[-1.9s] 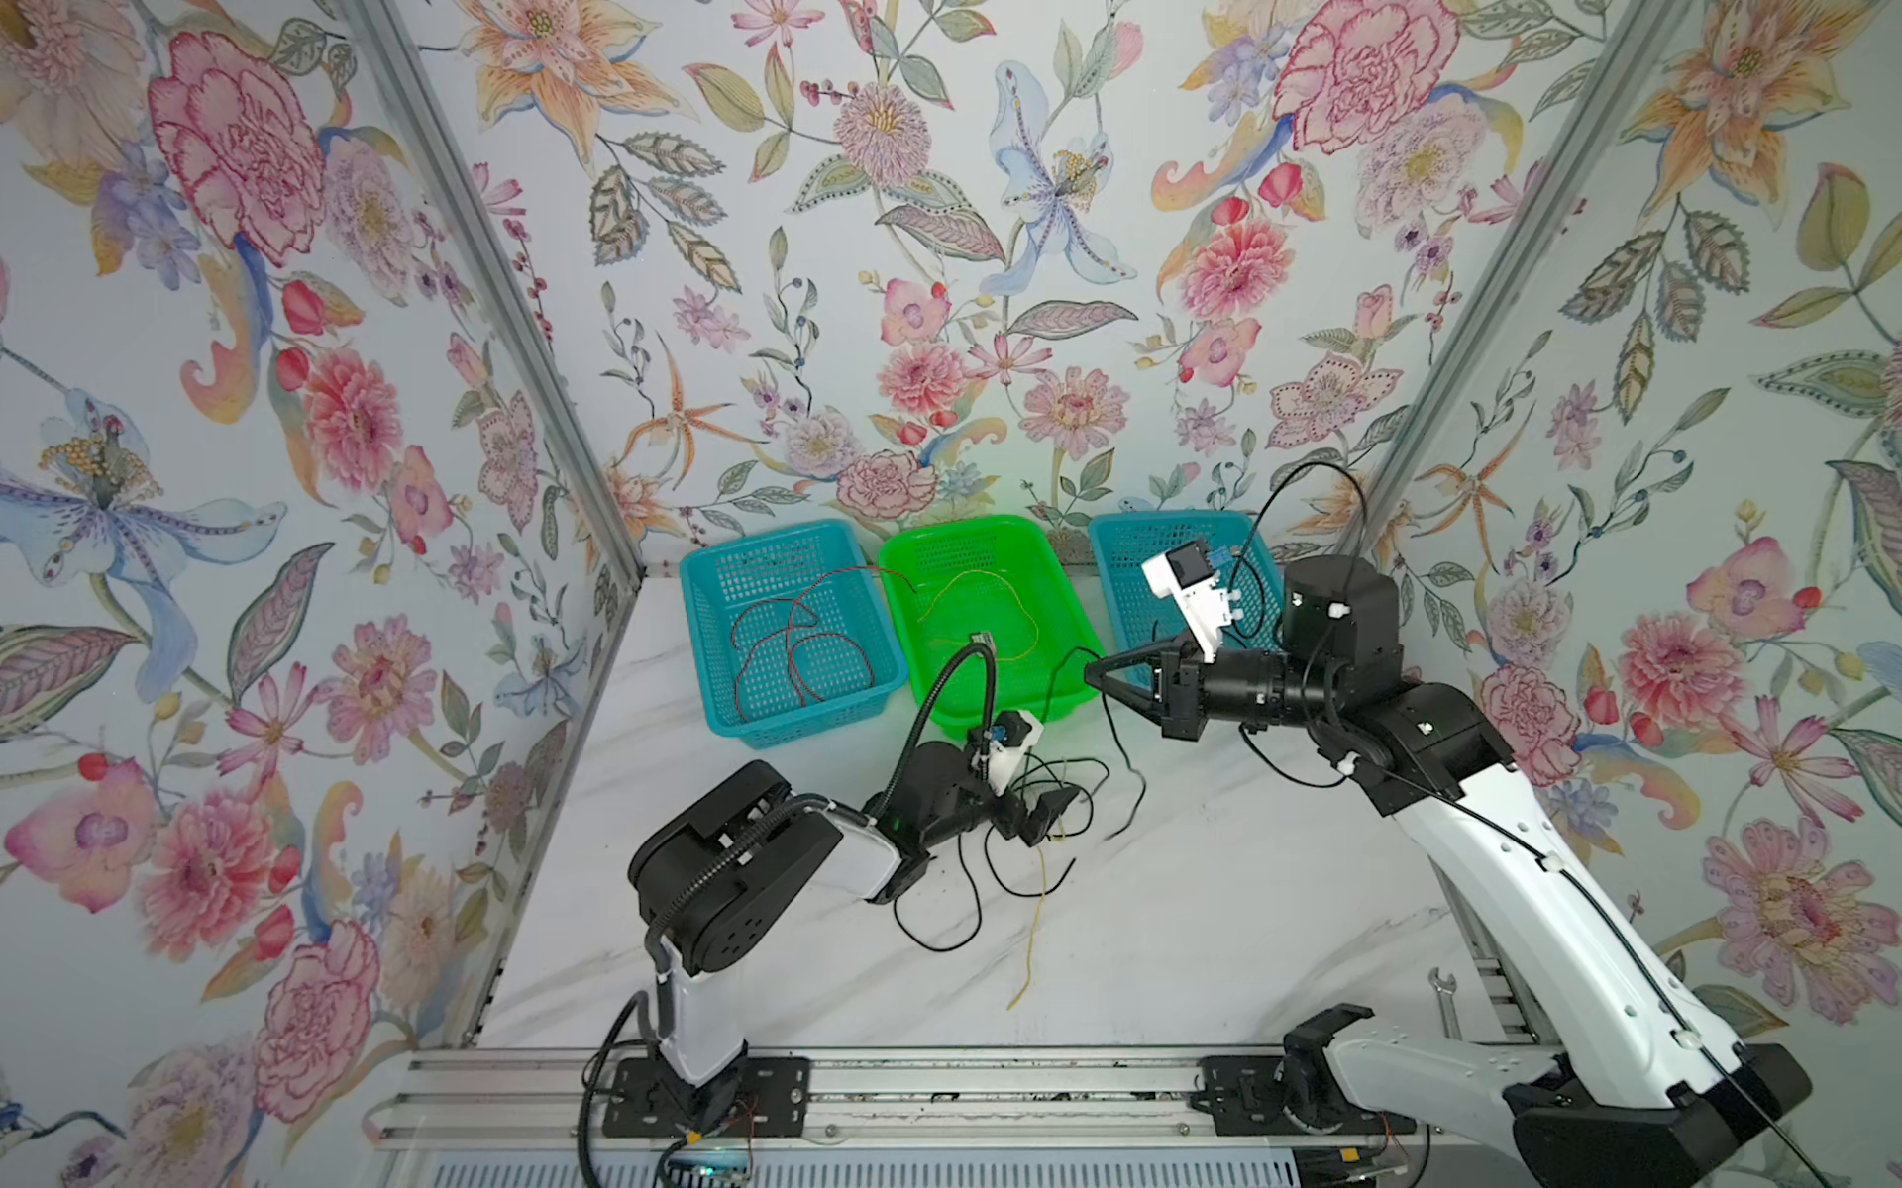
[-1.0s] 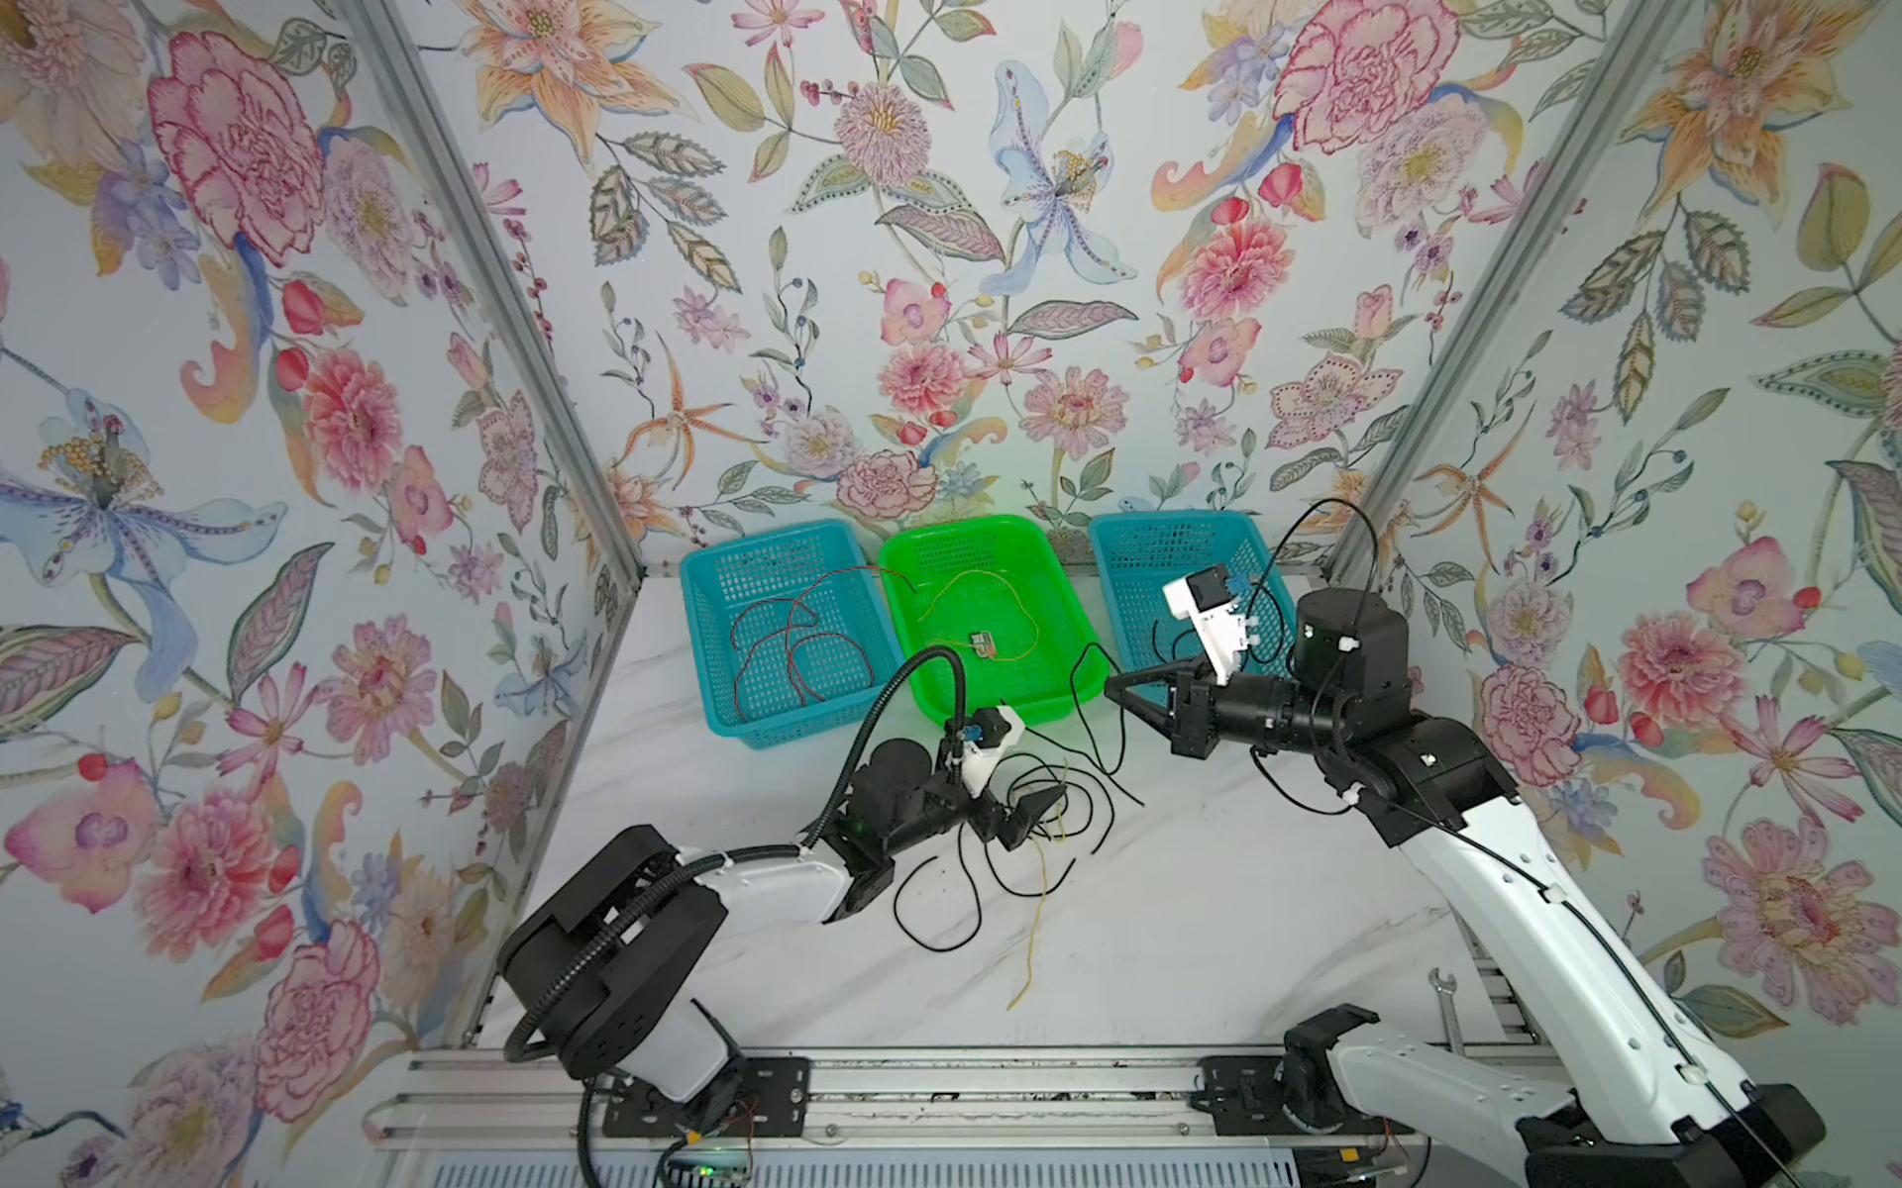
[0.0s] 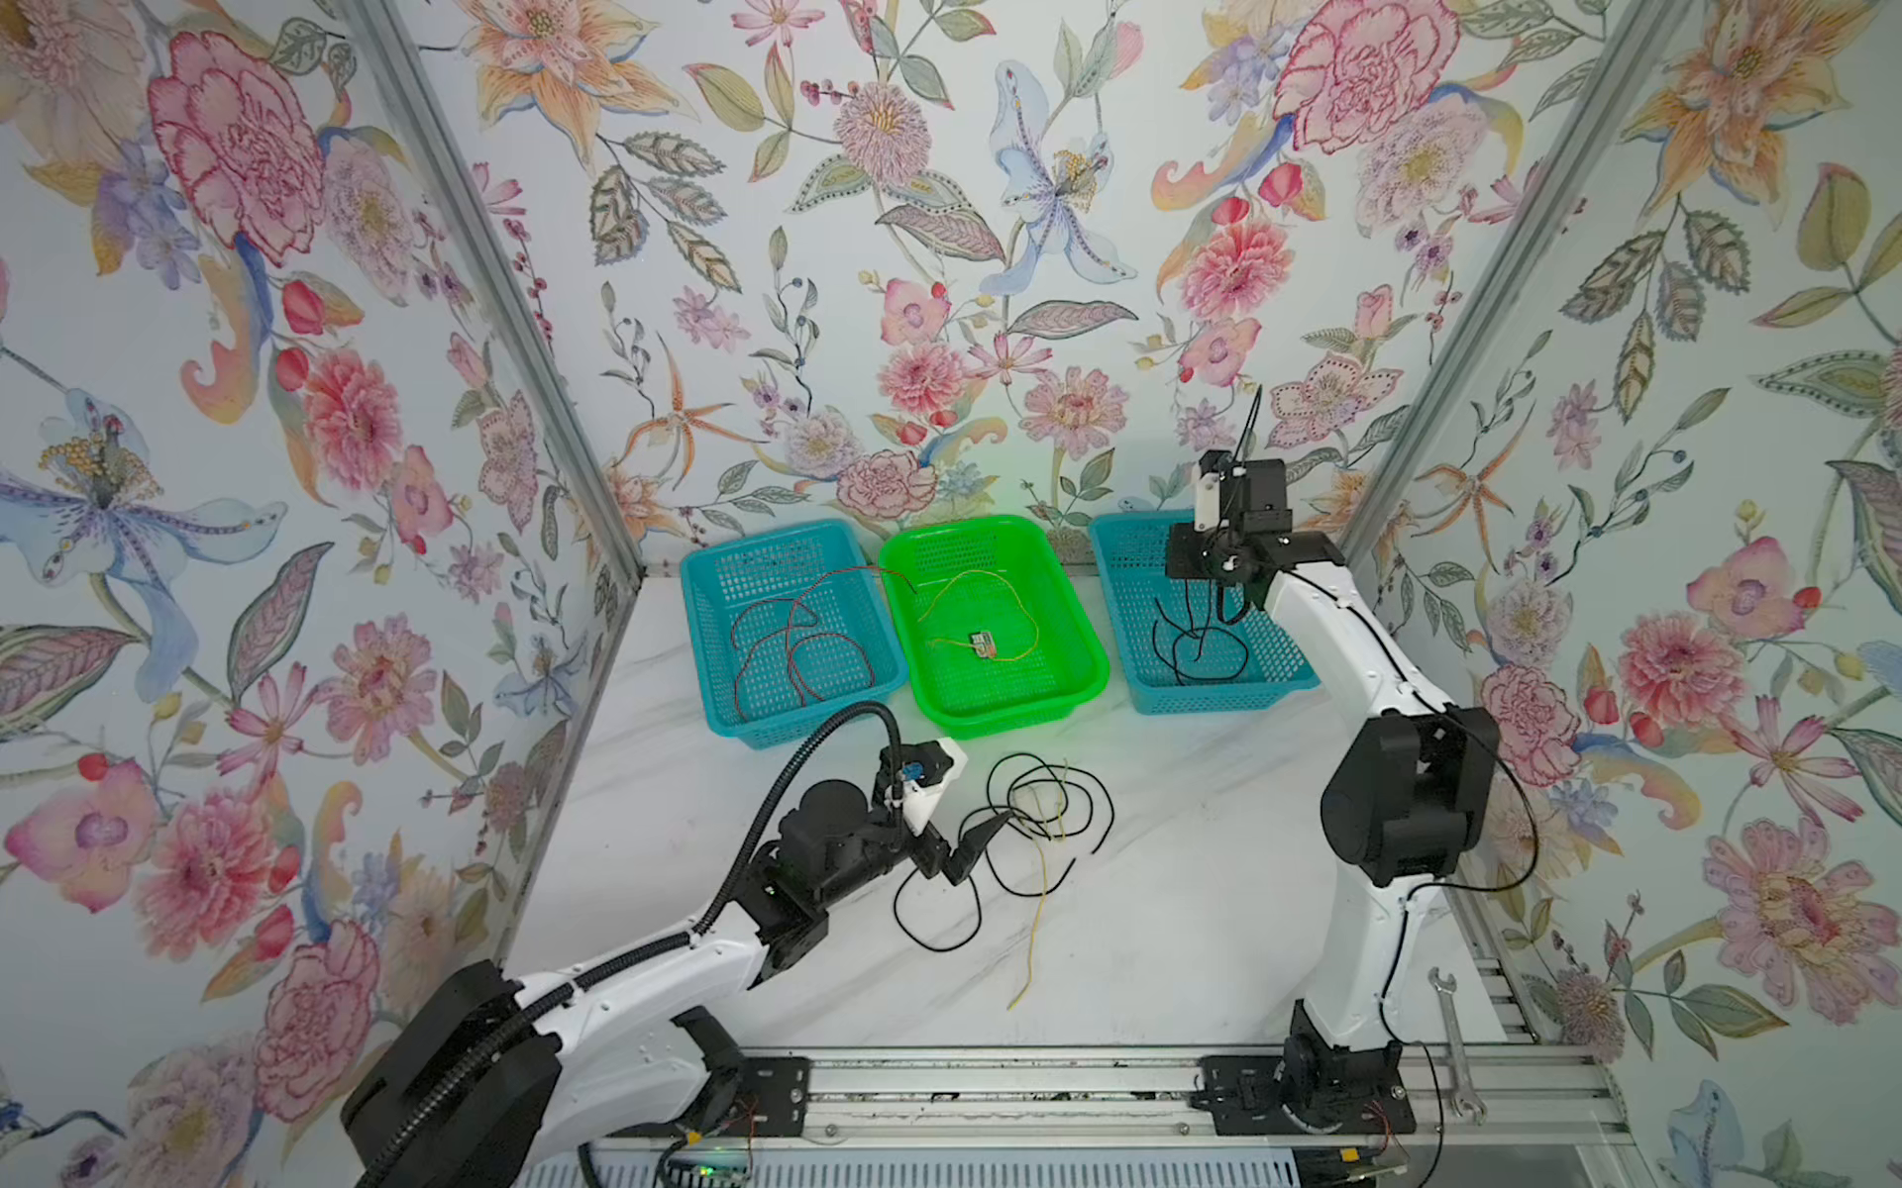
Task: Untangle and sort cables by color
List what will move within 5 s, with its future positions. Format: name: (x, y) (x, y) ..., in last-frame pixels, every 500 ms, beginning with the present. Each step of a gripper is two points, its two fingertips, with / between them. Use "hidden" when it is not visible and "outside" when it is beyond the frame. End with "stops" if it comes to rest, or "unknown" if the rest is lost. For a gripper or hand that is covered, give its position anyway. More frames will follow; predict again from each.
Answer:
yellow cable: (1037, 885) (1037, 885) (1037, 885) (1037, 885) (1037, 885) (1061, 865) (1101, 833) (1117, 817) (1133, 760) (1106, 662) (1028, 584)
black cable: (1034, 838) (1034, 838) (1034, 838) (1034, 838) (1032, 838) (1034, 830) (1038, 819) (1043, 805) (1054, 864) (1055, 903) (1055, 903)
robot's left gripper: (951, 749)/(1007, 812) (936, 751)/(993, 812) (937, 754)/(993, 814) (941, 756)/(995, 815) (941, 755)/(995, 814) (974, 752)/(1025, 806) (1020, 768)/(1056, 813) (1033, 789)/(1050, 811) (1025, 817)/(1039, 836) (1000, 804)/(1031, 842) (963, 730)/(1016, 790)
robot's right gripper: (1177, 545)/(1180, 545) (1148, 607)/(1181, 607) (1078, 733)/(1110, 721) (1053, 778)/(1080, 769) (1052, 763)/(1061, 760) (1051, 748)/(1052, 748) (1058, 744)/(1059, 743) (1069, 721)/(1070, 721) (1131, 610)/(1132, 610) (1112, 523)/(1113, 523) (1037, 413)/(1038, 413)

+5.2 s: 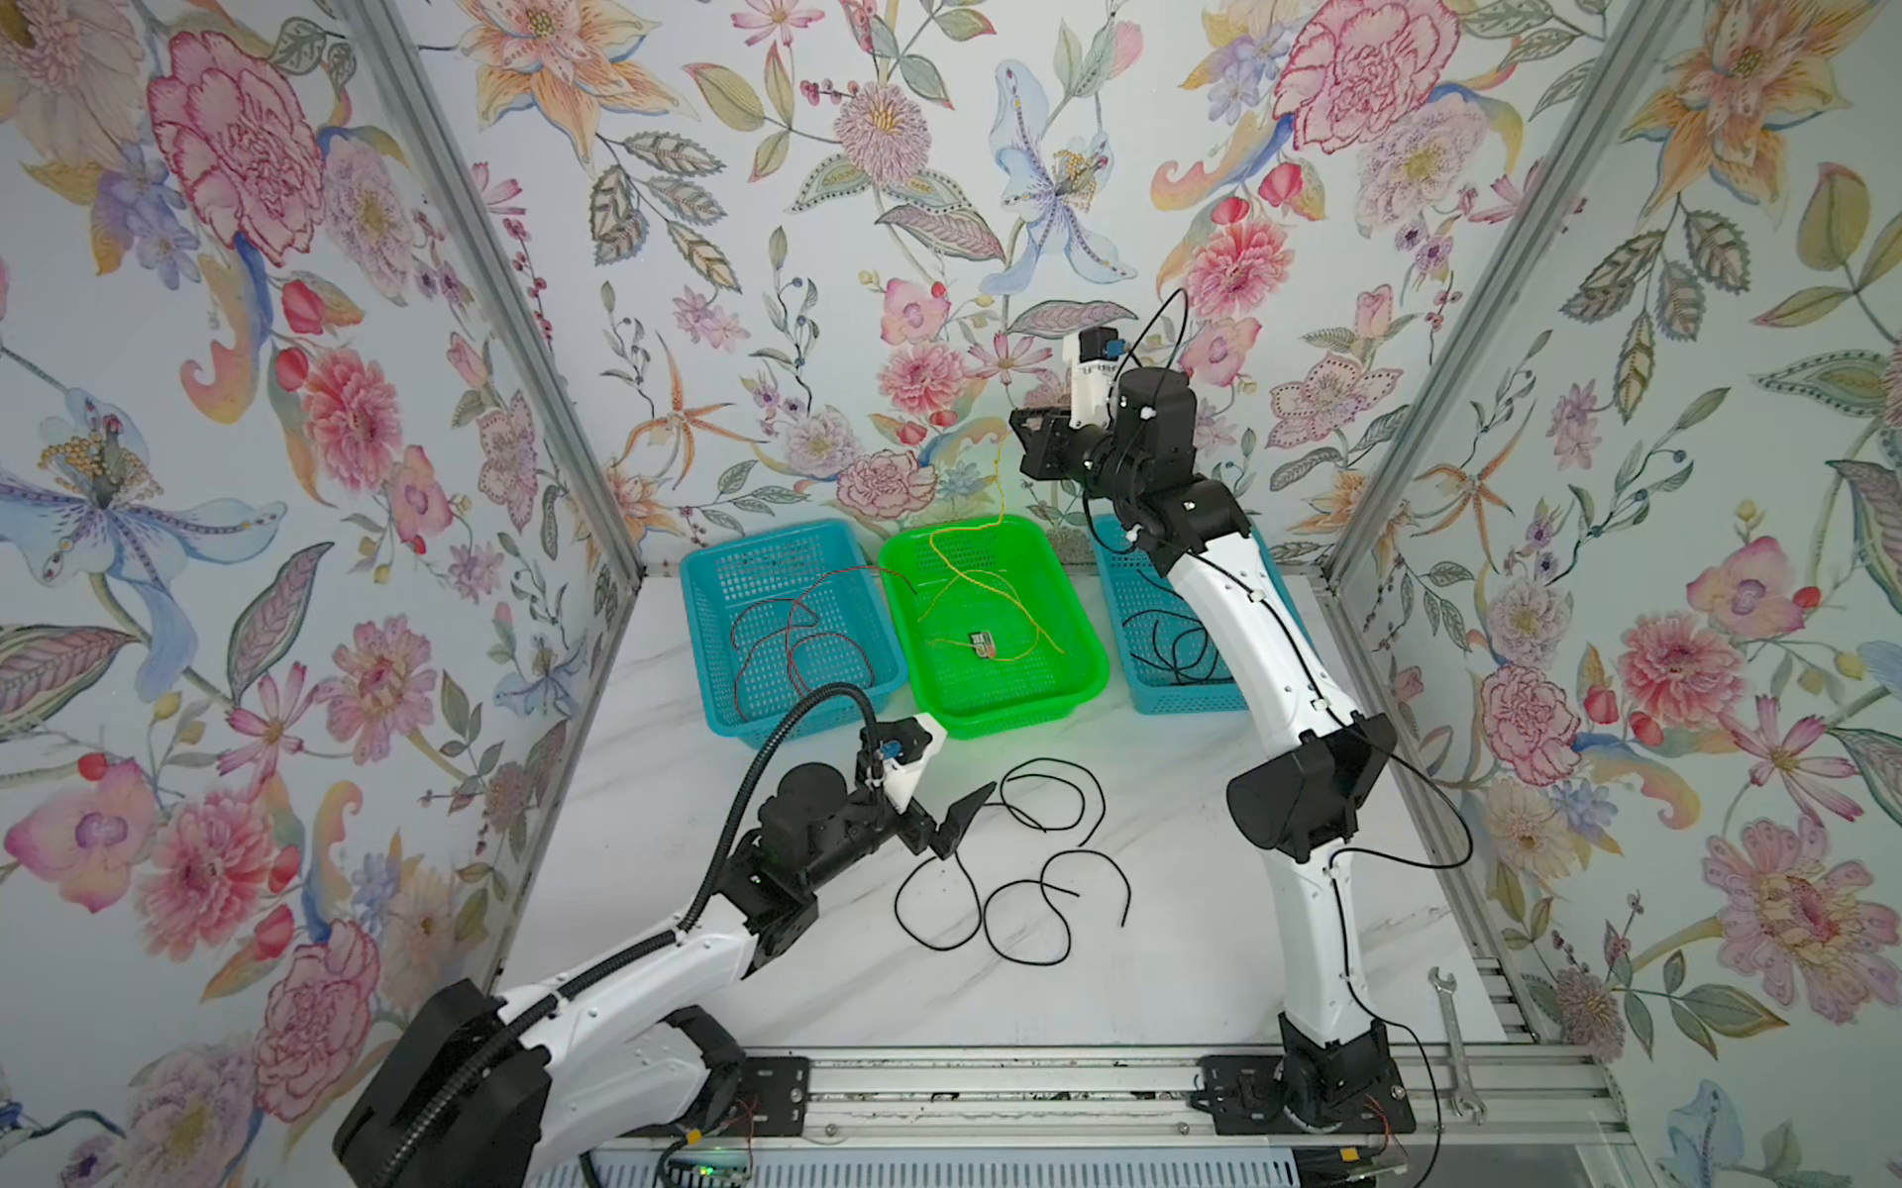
yellow cable: (996, 567) (982, 598) (969, 630) (967, 617) stops
robot's left gripper: (933, 724)/(992, 784) (828, 711)/(904, 749) (795, 711)/(875, 739) (795, 712)/(875, 739) (797, 701)/(878, 726) (787, 553)/(864, 576) (764, 579)/(823, 601) (782, 548)/(831, 574) (801, 565)/(835, 585) (811, 581)/(827, 590) (824, 592)/(825, 593)
robot's right gripper: (1011, 416)/(1013, 416) (977, 492)/(978, 492) (994, 540)/(995, 540) (1023, 564)/(1024, 564) (1013, 556)/(1051, 550) (1006, 577)/(1046, 566) (1065, 642)/(1103, 632) (1068, 674)/(1104, 665) (1068, 673)/(1103, 664) (1068, 678)/(1103, 670) (1067, 693)/(1102, 684)

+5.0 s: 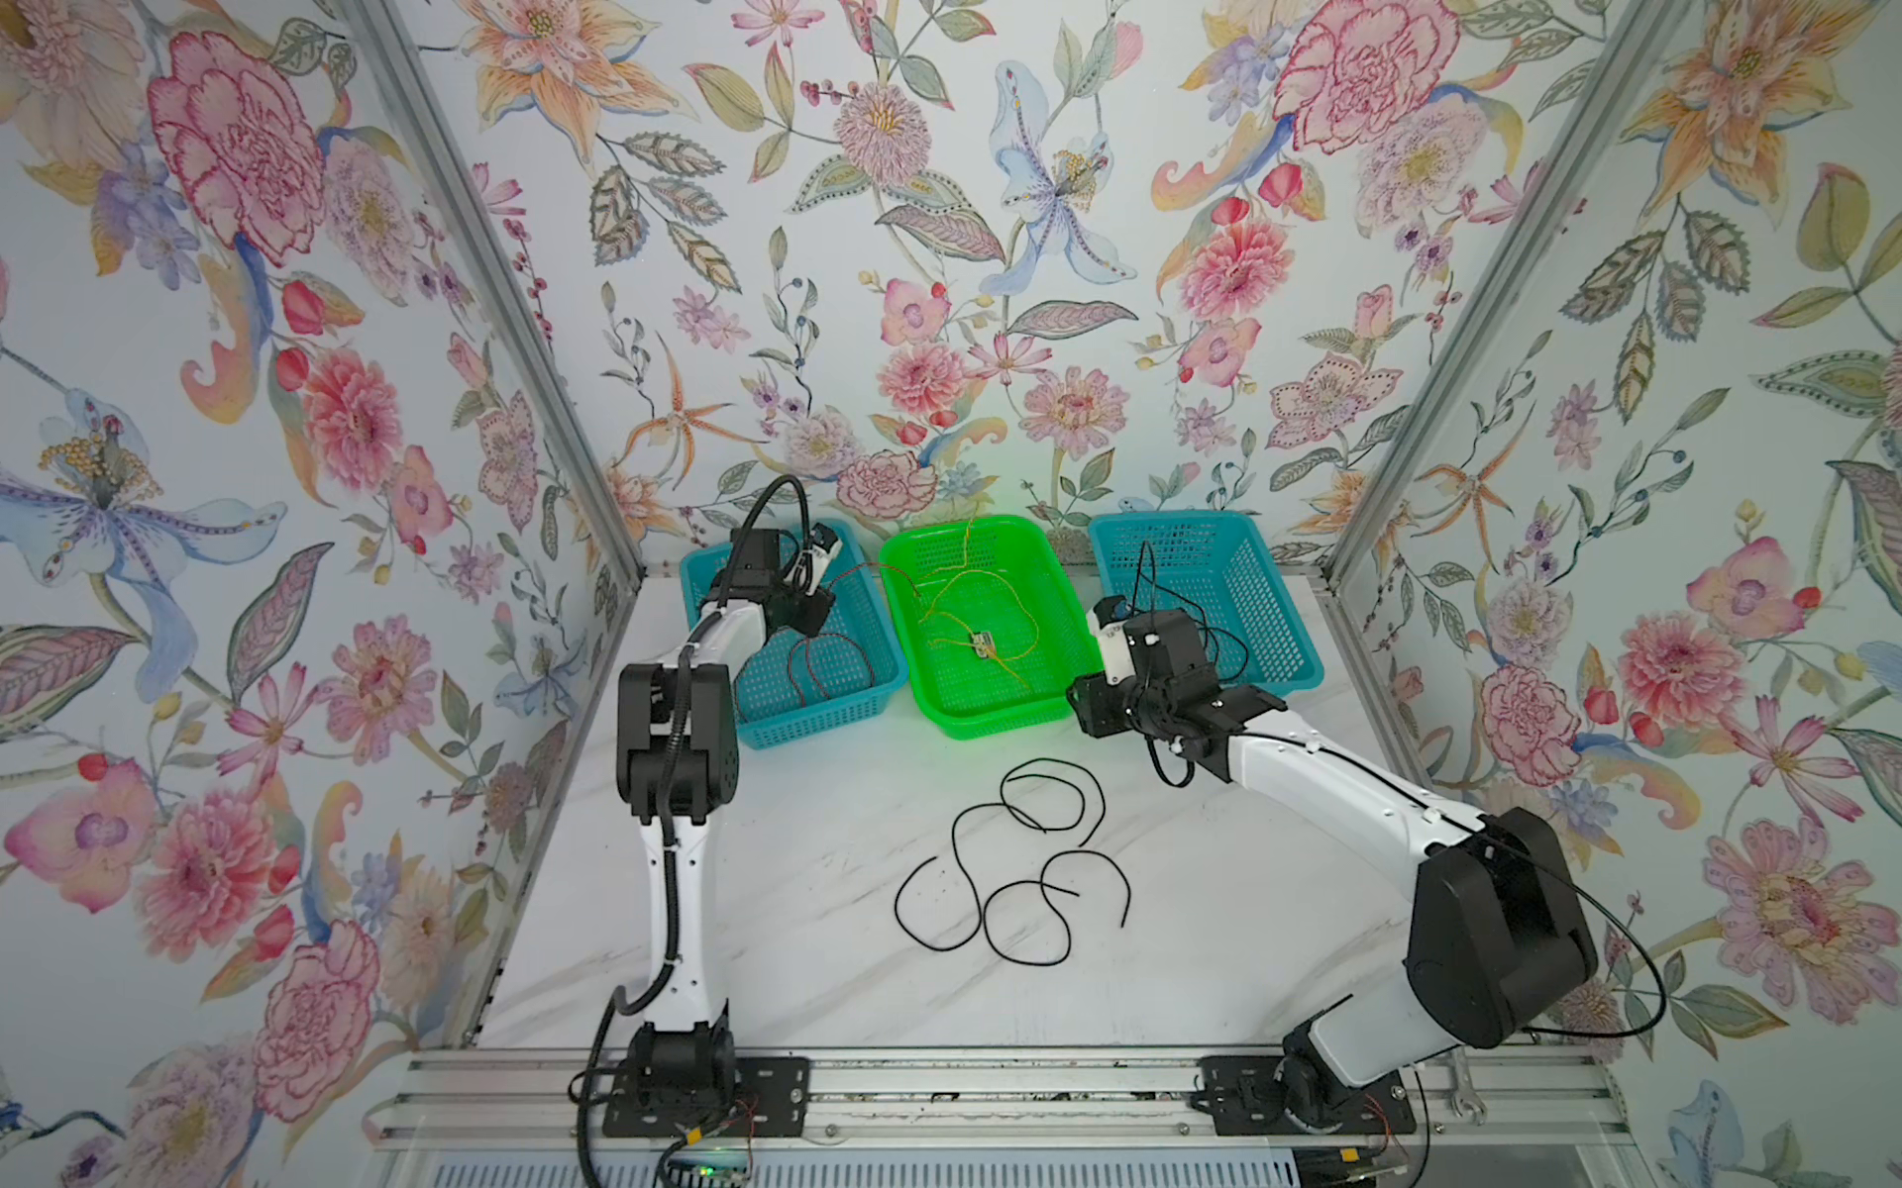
black cable: (966, 873) (966, 873) (966, 873) (966, 873) (966, 873) (966, 873) (968, 868) (971, 861) (1001, 810) (1052, 691) (1114, 587)
robot's left gripper: (824, 594)/(825, 595) (794, 577)/(796, 577) (714, 616)/(722, 616) (696, 587)/(767, 589) (813, 640)/(884, 667) (842, 694)/(909, 726) (850, 700)/(915, 734) (936, 752)/(987, 803) (967, 756)/(1014, 807) (969, 781)/(1015, 833) (965, 784)/(1011, 836)
robot's right gripper: (1067, 693)/(1102, 685) (1065, 698)/(1099, 690) (1062, 709)/(1095, 700) (1055, 735)/(1089, 724) (1029, 813)/(1058, 795) (1031, 838)/(1051, 826) (1037, 831)/(1042, 828) (1046, 802)/(1047, 801) (1056, 774)/(1058, 774) (1122, 633)/(1123, 633) (1202, 495)/(1204, 495)

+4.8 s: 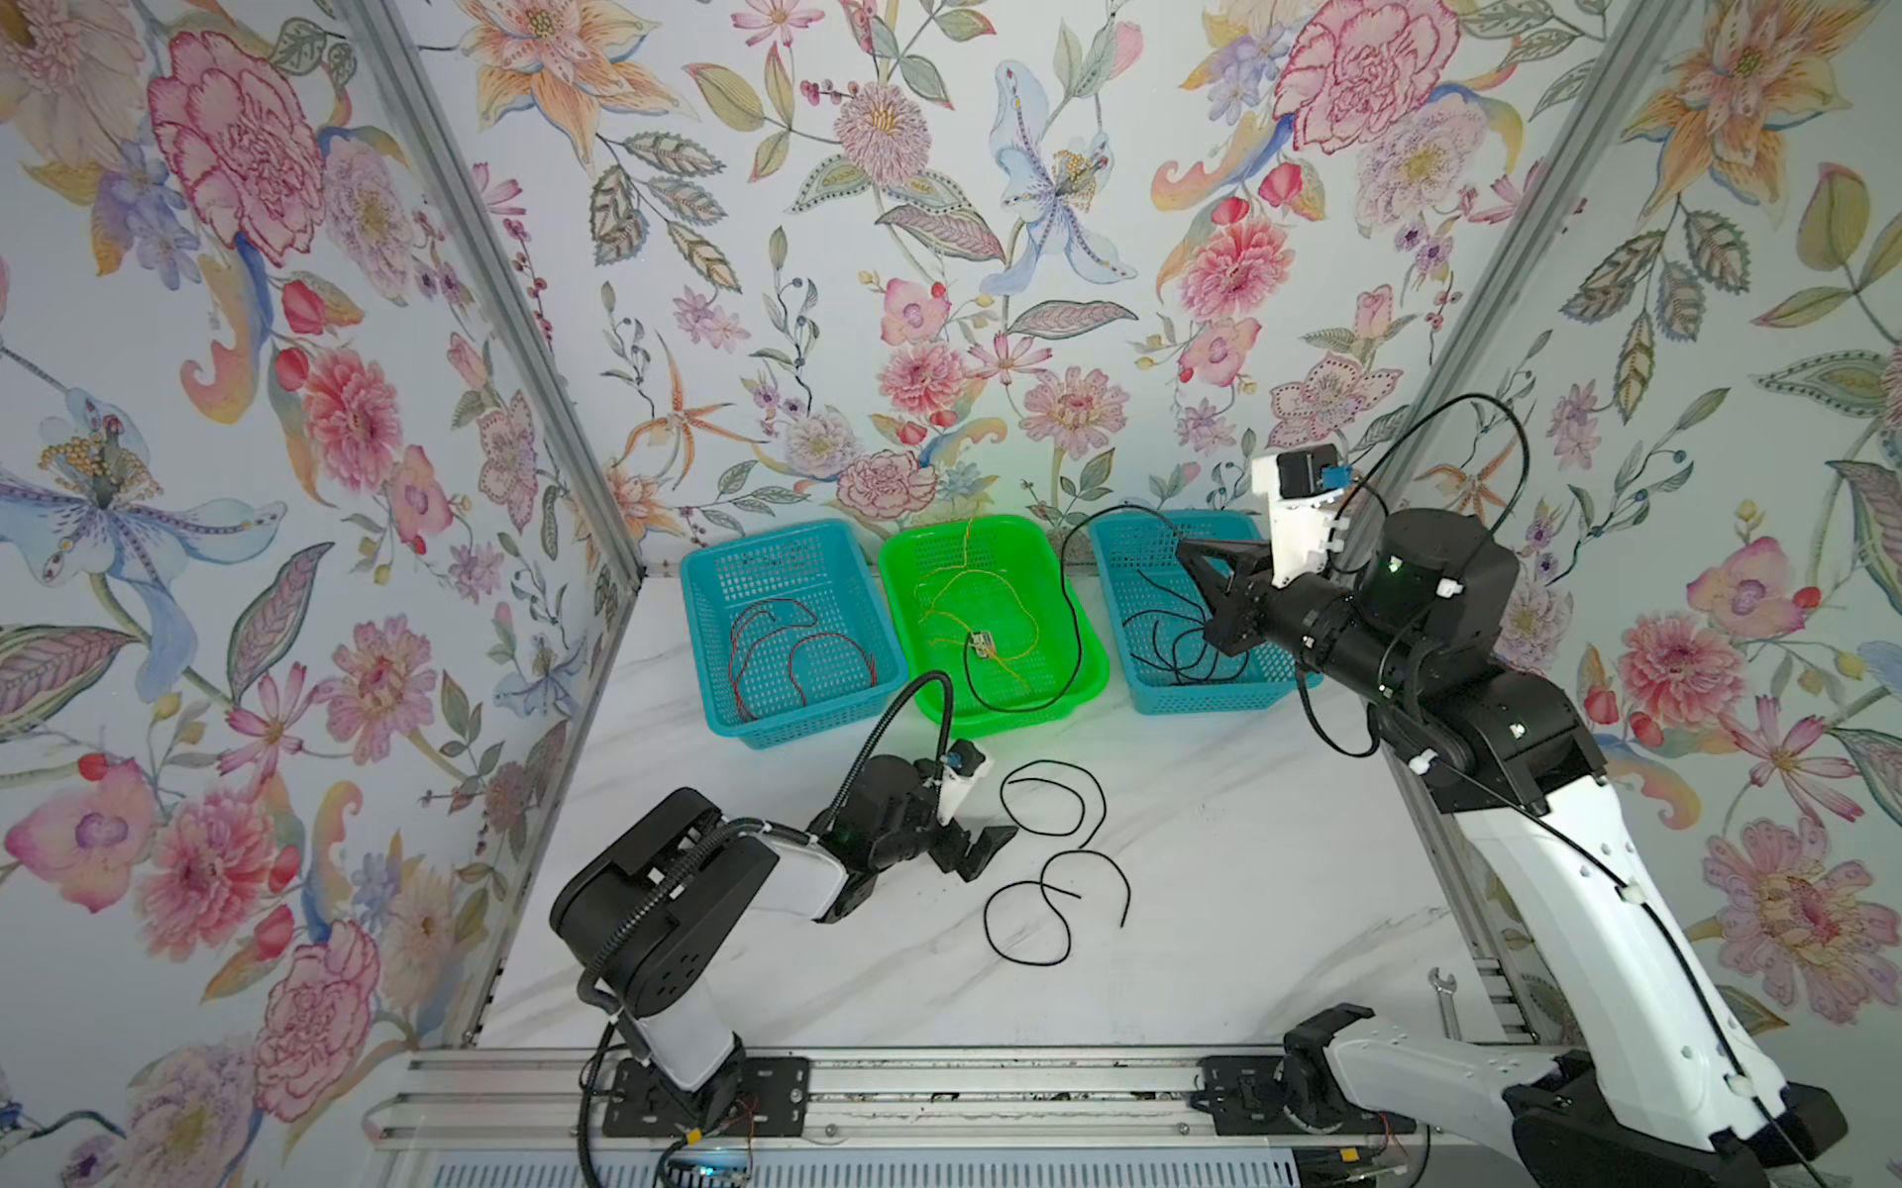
black cable: (1070, 609) (1180, 554) (1194, 587) (1192, 620) stops
black cable: (1055, 903) (1055, 903) (1055, 903) (1055, 903) (1055, 903) (1055, 903) (1055, 903) (1055, 903) (1050, 898) (1034, 856) (1029, 772)
robot's left gripper: (970, 779)/(1016, 831) (962, 752)/(1012, 809) (948, 742)/(1002, 799) (943, 747)/(997, 802) (953, 756)/(1004, 815) (950, 768)/(999, 827) (946, 768)/(997, 827) (942, 765)/(994, 823) (943, 765)/(994, 824) (976, 784)/(1021, 842) (989, 791)/(1030, 845)
robot's right gripper: (1180, 548)/(1181, 547) (1246, 461)/(1247, 461) (1245, 525)/(1247, 525) (1214, 572)/(1249, 577) (1112, 652)/(1147, 644) (1068, 847)/(1091, 832) (1057, 901)/(1078, 884) (1062, 910)/(1081, 895) (1069, 901)/(1070, 900) (1056, 844)/(1057, 843) (1072, 750)/(1073, 749)

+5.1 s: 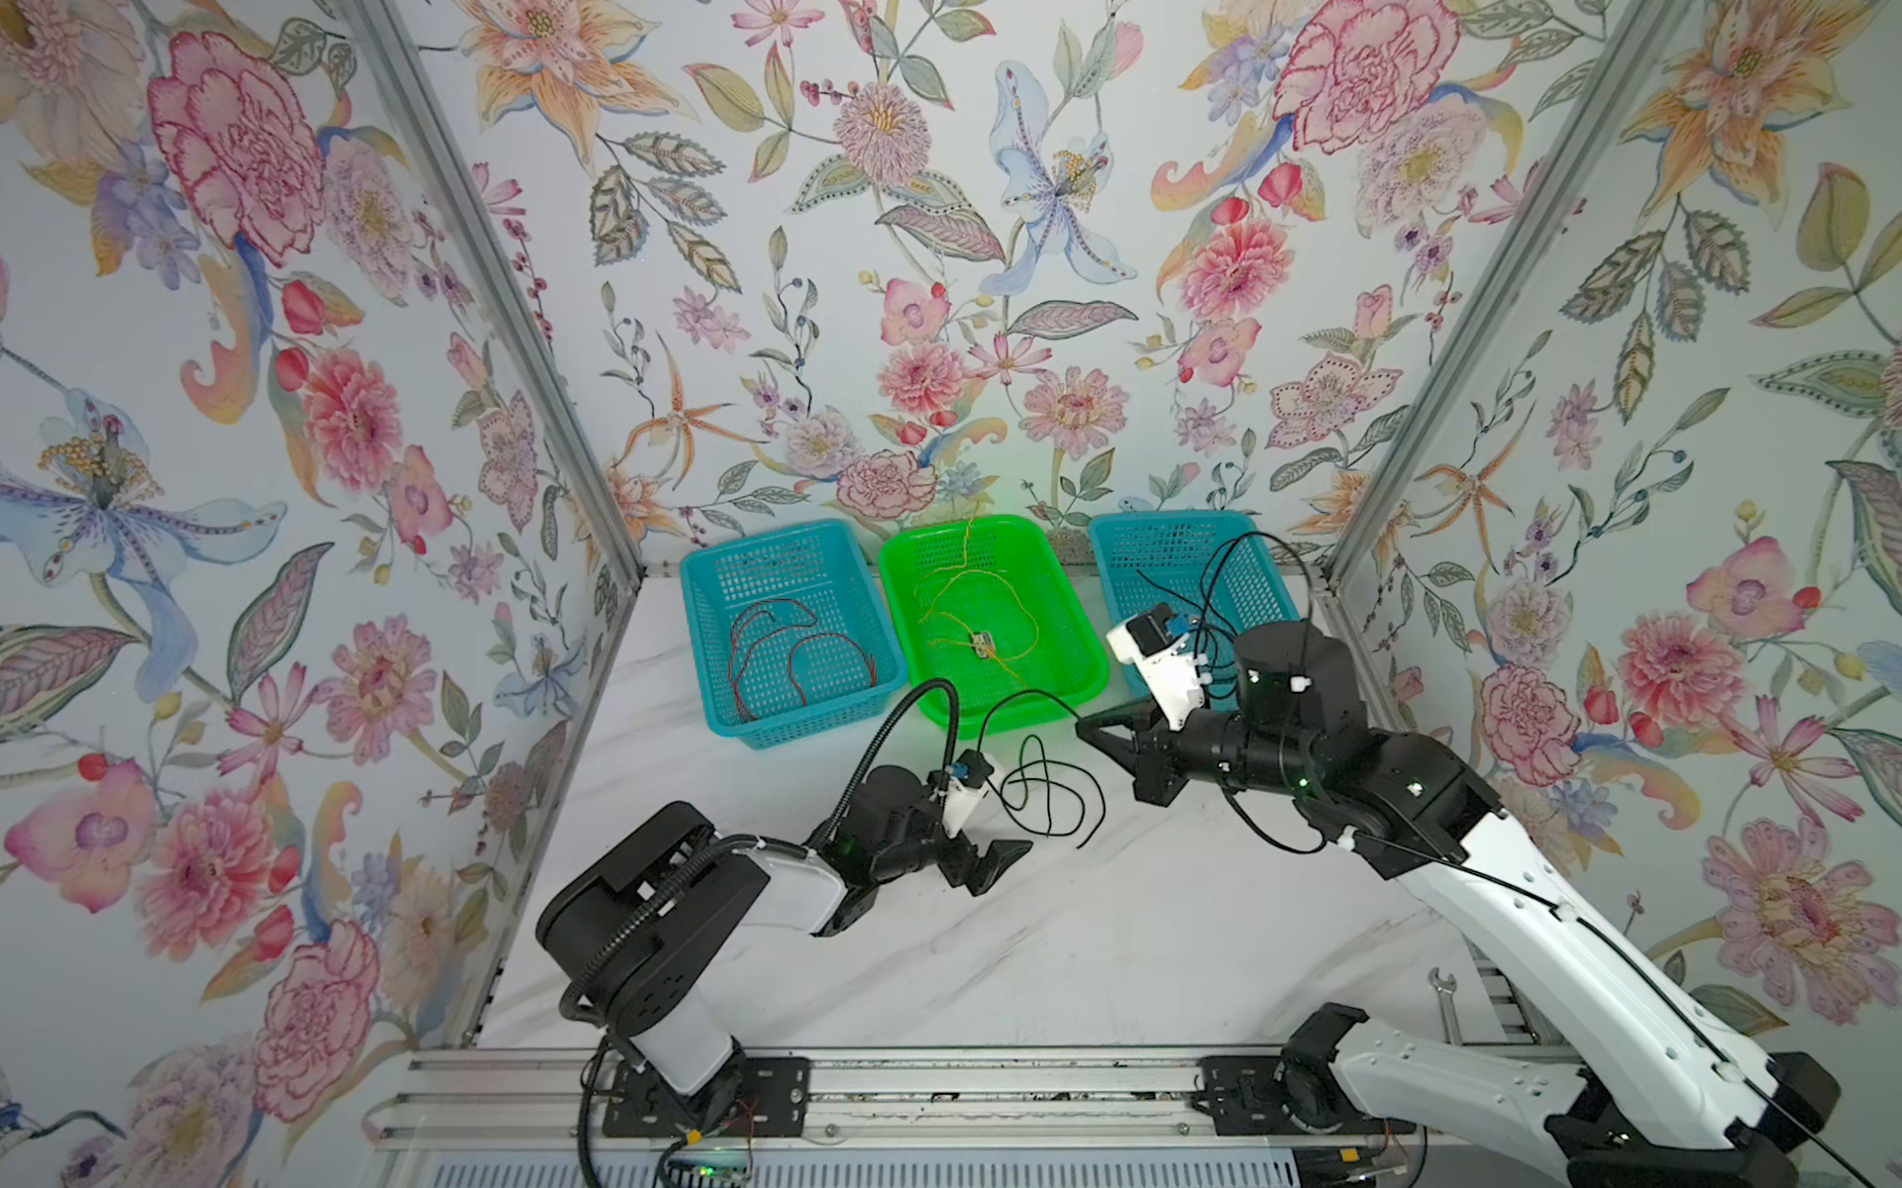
black cable: (1028, 760) (1106, 601) (1178, 549) (1184, 595) (1173, 621) stops
robot's left gripper: (990, 793)/(1030, 846) (993, 791)/(1033, 844) (980, 774)/(1024, 836) (959, 766)/(1007, 831) (953, 769)/(1003, 833) (943, 763)/(996, 825) (941, 756)/(994, 819) (941, 757)/(994, 820) (942, 760)/(995, 823) (965, 761)/(1014, 823) (1011, 726)/(1054, 790)
robot's right gripper: (1078, 729)/(1079, 728) (1182, 522)/(1184, 522) (1241, 453)/(1243, 453) (1216, 560)/(1239, 561) (1164, 606)/(1200, 603) (1104, 809)/(1133, 801) (1101, 807)/(1122, 806) (1095, 812)/(1110, 811) (1099, 812)/(1100, 812) (1098, 774)/(1099, 774) (1071, 793)/(1073, 792)

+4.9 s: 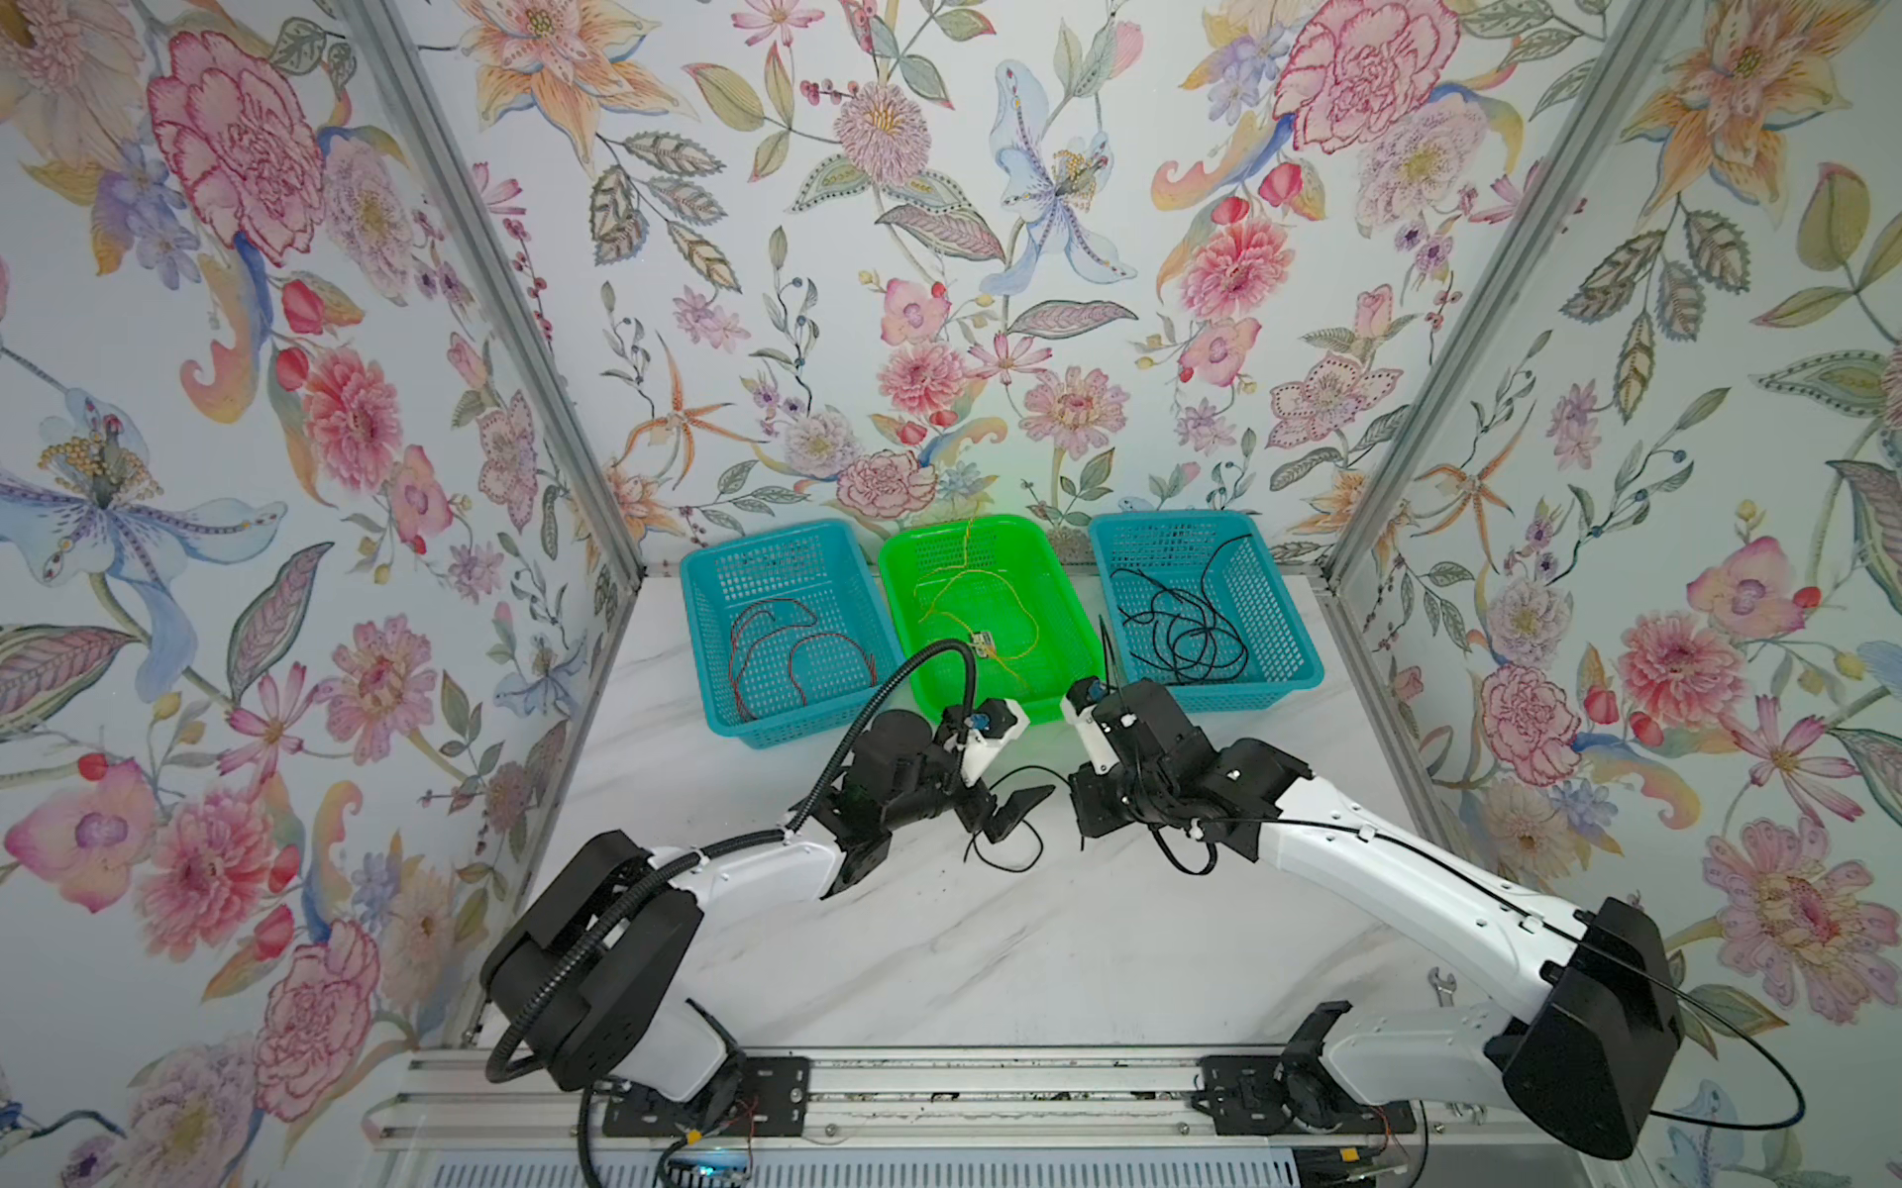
black cable: (1019, 817) (1019, 817) (1025, 822) (1033, 810) (1011, 767) (985, 714) (976, 702) (980, 725) (984, 739) (1004, 723) (1049, 665)
robot's left gripper: (1008, 724)/(1052, 789) (1027, 750)/(1051, 794) (1046, 772)/(1051, 782) (1054, 754)/(1055, 756) (1033, 695)/(1034, 697) (969, 645)/(970, 648) (934, 623)/(935, 626) (944, 623)/(945, 626) (947, 629)/(948, 631) (933, 616)/(950, 649) (895, 617)/(948, 680)
robot's right gripper: (1073, 789)/(1074, 789) (1069, 786)/(1070, 785) (1069, 786)/(1070, 786) (1039, 808)/(1063, 793) (971, 827)/(984, 812) (1005, 828)/(1012, 820) (1108, 796)/(1131, 788) (1053, 765)/(1078, 735) (923, 746)/(939, 705) (907, 711)/(908, 709) (1113, 505)/(1115, 505)

